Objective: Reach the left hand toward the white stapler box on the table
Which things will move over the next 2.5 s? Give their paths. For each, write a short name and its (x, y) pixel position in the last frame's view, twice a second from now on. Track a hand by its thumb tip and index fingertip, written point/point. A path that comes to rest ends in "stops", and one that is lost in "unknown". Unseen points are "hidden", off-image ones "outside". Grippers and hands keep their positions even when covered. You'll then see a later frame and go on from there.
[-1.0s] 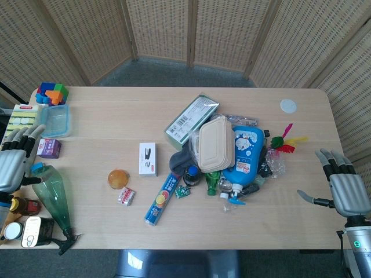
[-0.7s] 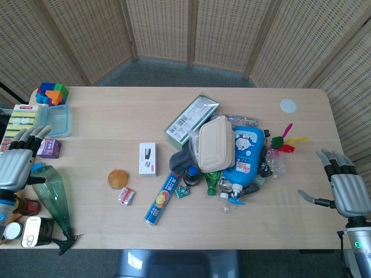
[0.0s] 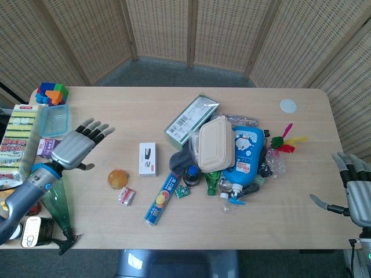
left hand: (94, 166)/(114, 129) (116, 167)/(145, 142) (129, 166)/(158, 145) (138, 168)/(168, 149) (143, 169)/(166, 154) (140, 167)/(158, 154)
right hand: (310, 195)/(333, 154) (321, 197)/(347, 156) (331, 199)/(361, 159) (336, 200)/(368, 162) stops

